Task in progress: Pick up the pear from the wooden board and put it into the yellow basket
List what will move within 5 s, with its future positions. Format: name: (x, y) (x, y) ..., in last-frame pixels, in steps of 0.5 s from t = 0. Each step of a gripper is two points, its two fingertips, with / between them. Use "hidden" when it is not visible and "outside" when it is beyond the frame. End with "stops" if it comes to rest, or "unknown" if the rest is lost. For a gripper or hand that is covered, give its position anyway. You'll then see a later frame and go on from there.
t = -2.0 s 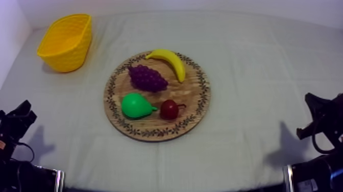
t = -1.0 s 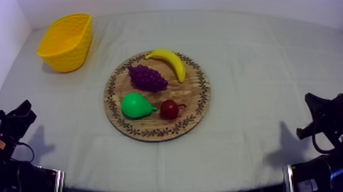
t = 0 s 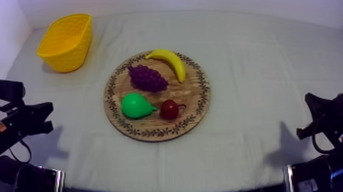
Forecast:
robot's left gripper: (51, 109)/(51, 109) (57, 100)/(57, 100) (64, 81)/(64, 81) (104, 64)/(104, 64) (137, 57)/(137, 57) (134, 66)/(134, 66) (123, 72)/(123, 72) (129, 76)/(129, 77) (123, 65)/(129, 83) (120, 60)/(131, 99) (120, 74)/(130, 110)

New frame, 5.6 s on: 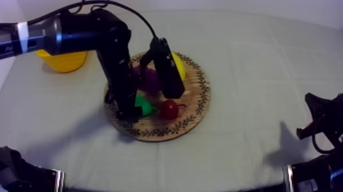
green toy pear: (137, 106) (137, 107) (138, 108) (138, 108) (141, 102) (144, 80) (141, 67) (138, 55) (123, 61) (110, 42) (88, 20)
robot's left gripper: (124, 90)/(133, 123) (127, 96)/(136, 127) (128, 104)/(136, 127) (127, 105)/(135, 126) (127, 98)/(135, 120) (125, 77)/(133, 103) (118, 65)/(128, 91) (115, 63)/(136, 81) (113, 70)/(140, 78) (96, 51)/(122, 54) (77, 31)/(100, 30)

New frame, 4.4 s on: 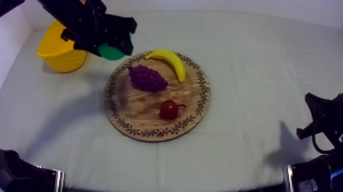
green toy pear: (114, 47) (92, 24) (67, 12) (52, 8) (47, 9) (51, 18) (56, 29) (63, 36) (70, 39) (74, 42) (75, 41)
robot's left gripper: (101, 56)/(127, 60) (82, 34)/(105, 33) (57, 21)/(78, 19) (40, 19)/(59, 15) (38, 17)/(58, 14) (42, 27)/(61, 24) (50, 38)/(68, 36) (57, 47)/(73, 45) (54, 48)/(75, 46) (50, 46)/(74, 44) (43, 40)/(68, 37)

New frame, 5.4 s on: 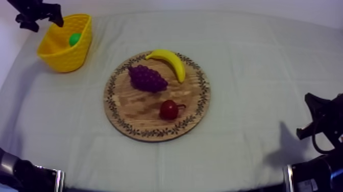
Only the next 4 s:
robot's left gripper: (36, 33)/(62, 30) (30, 27)/(57, 23) (27, 23)/(50, 21) (22, 25)/(40, 23) (15, 43)/(29, 42) (13, 67)/(23, 66) (20, 88)/(24, 88) (29, 104)/(31, 104) (33, 104)/(33, 104)

